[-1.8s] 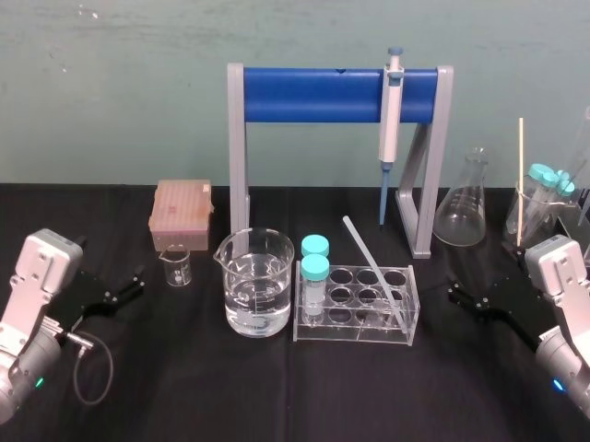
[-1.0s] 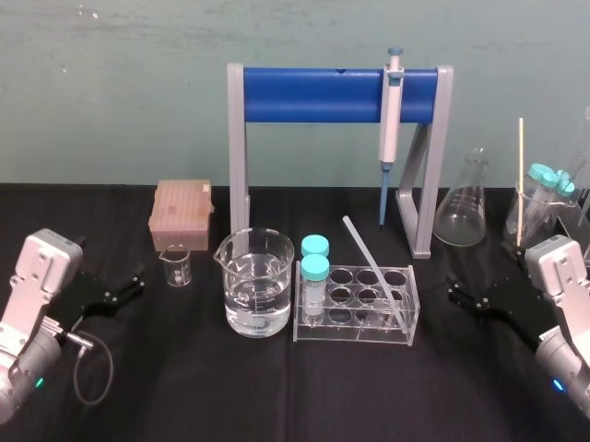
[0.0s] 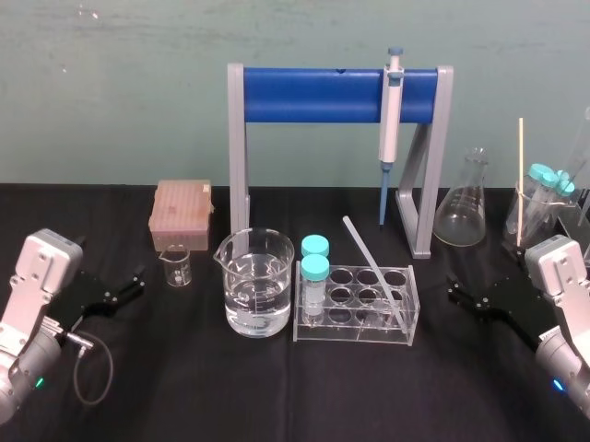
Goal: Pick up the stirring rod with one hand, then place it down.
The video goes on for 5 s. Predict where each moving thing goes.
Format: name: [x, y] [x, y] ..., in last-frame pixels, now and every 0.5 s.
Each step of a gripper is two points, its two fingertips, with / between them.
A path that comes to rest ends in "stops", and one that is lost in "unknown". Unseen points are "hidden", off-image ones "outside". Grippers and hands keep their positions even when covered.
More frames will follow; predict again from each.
robot's right gripper: [448, 276]/[498, 250] [448, 276]/[498, 250] [448, 276]/[498, 250] [433, 250]/[484, 219] [377, 244]/[418, 203] [350, 239]/[383, 208] [334, 256]/[362, 227] [334, 263]/[363, 234] [334, 262]/[362, 234] [340, 255]/[355, 240] [349, 250]/[352, 247]

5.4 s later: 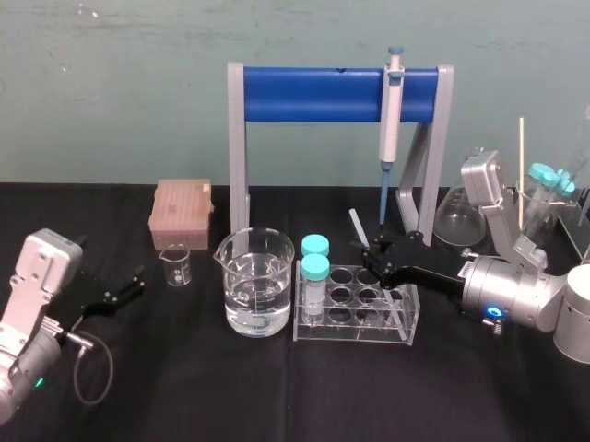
translucent white stirring rod: [380, 274] [398, 210] [419, 135] [426, 188] stops
robot's right gripper: [350, 249]/[352, 247] [369, 185]/[372, 182] [403, 108]/[406, 106] [411, 157]/[415, 154] stops

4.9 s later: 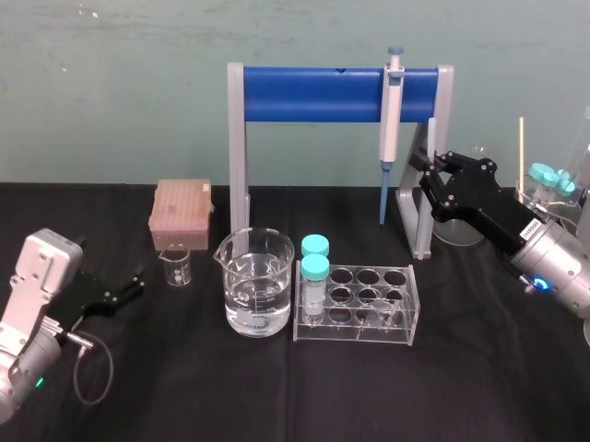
translucent white stirring rod: [427, 189] [427, 189] [424, 192] [413, 207] [403, 221] [394, 236] [388, 247] [385, 257] [383, 262] [381, 269] [379, 274]
robot's right gripper: [413, 156]/[416, 154] [413, 156]/[416, 154] [412, 157]/[416, 154] [394, 180]/[397, 177] [379, 195]/[382, 192] [371, 206]/[374, 203] [364, 224]/[366, 221] [360, 235]/[363, 232] [360, 235]/[363, 232] [355, 238]/[364, 226] [347, 246]/[369, 217]

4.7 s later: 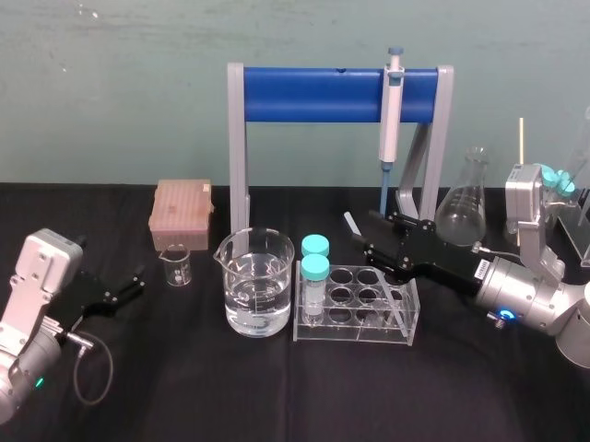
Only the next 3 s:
robot's right gripper: [351, 241]/[365, 222] [346, 249]/[371, 215] [349, 202]/[380, 161] [415, 164]/[460, 138] [445, 231]/[491, 213] [440, 244]/[484, 229] [440, 243]/[484, 227]

